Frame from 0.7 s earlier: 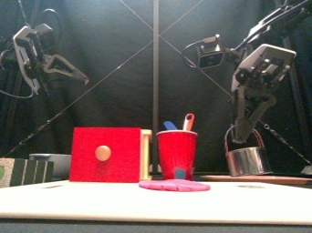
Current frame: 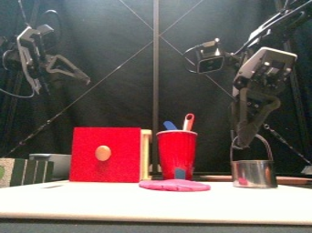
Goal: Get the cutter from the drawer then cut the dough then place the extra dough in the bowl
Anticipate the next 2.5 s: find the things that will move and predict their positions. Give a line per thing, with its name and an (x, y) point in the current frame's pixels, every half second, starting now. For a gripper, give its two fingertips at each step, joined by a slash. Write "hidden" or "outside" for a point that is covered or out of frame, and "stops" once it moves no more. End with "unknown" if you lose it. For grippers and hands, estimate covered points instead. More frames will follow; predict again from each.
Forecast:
left gripper: (88, 83)/(90, 80) (98, 97)/(100, 95) (115, 122)/(119, 120) (125, 140)/(130, 139) (127, 144)/(133, 143) (127, 144)/(133, 143)
right gripper: (243, 147)/(235, 146) (192, 119)/(188, 116) (137, 119)/(134, 116) (110, 139)/(113, 137) (99, 152)/(104, 150) (100, 158)/(104, 156)

